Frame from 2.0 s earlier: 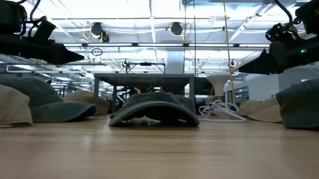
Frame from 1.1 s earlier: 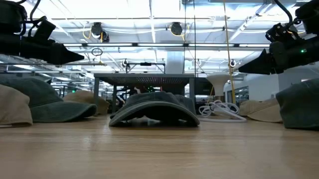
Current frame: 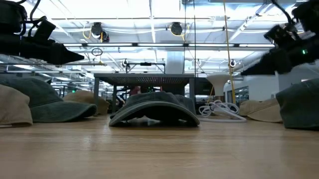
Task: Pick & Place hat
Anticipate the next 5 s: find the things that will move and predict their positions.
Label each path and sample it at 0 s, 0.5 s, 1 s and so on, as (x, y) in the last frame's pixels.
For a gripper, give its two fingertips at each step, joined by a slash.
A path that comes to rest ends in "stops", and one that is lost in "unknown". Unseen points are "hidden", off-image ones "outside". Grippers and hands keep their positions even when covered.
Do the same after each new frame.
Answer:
robot's right gripper: (240, 69)/(241, 69) (247, 47)/(248, 51) (279, 34)/(277, 44) (305, 57)/(299, 64) (297, 74)/(286, 79) outside/(303, 89) outside/(307, 100) outside/(314, 113) outside outside (316, 107)/(312, 107)

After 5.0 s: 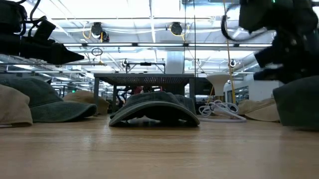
dark green baseball cap: (307, 101) (291, 81) (274, 62) (252, 45) (205, 44) (179, 47) (170, 54) (167, 61) (164, 65) stops
robot's right gripper: (316, 107)/(312, 107) (310, 55)/(306, 57) (311, 9)/(306, 12) outside (210, 7)/(209, 7) (185, 21)/(184, 20) (166, 42)/(165, 41) (156, 48)/(155, 47) (151, 58)/(149, 56) (154, 51)/(151, 45) (164, 37)/(166, 33)

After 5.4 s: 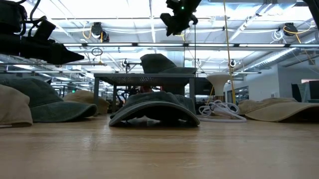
tan baseball cap: (279, 110) (279, 110) (279, 110) (279, 110) (279, 110) (279, 110) (279, 110) (279, 110) (278, 110) (278, 108) (276, 98)
robot's right gripper: (167, 35)/(173, 34) (169, 38)/(176, 38) (186, 35)/(193, 38) (212, 37)/(218, 40) (256, 63)/(258, 64) (302, 91)/(294, 88) outside outside/(314, 92) (311, 107)/(301, 96) (298, 104)/(297, 103) (286, 64)/(286, 64)

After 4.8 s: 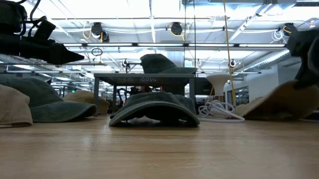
tan baseball cap: (279, 103) (271, 89) (262, 74) (209, 47) (158, 20) (121, 3) hidden hidden hidden (144, 1) (144, 1)
dark green baseball cap: (155, 109) (152, 109) (147, 109) stops
robot's left gripper: (82, 56)/(85, 57) (82, 56)/(85, 57) (82, 56)/(85, 57) (82, 56)/(85, 57) (82, 56)/(85, 57) (86, 49)/(85, 39) (84, 32)/(79, 17) (90, 8)/outside outside outside outside
robot's right gripper: (292, 80)/(292, 80) (283, 52)/(283, 52) (285, 18)/(285, 18) outside outside outside outside outside outside outside outside

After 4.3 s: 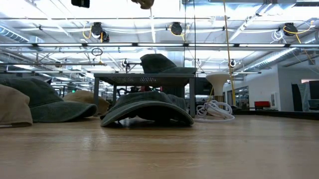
tan baseball cap: (144, 1) (144, 1) (144, 0) hidden hidden (118, 2) (130, 1) hidden hidden hidden hidden

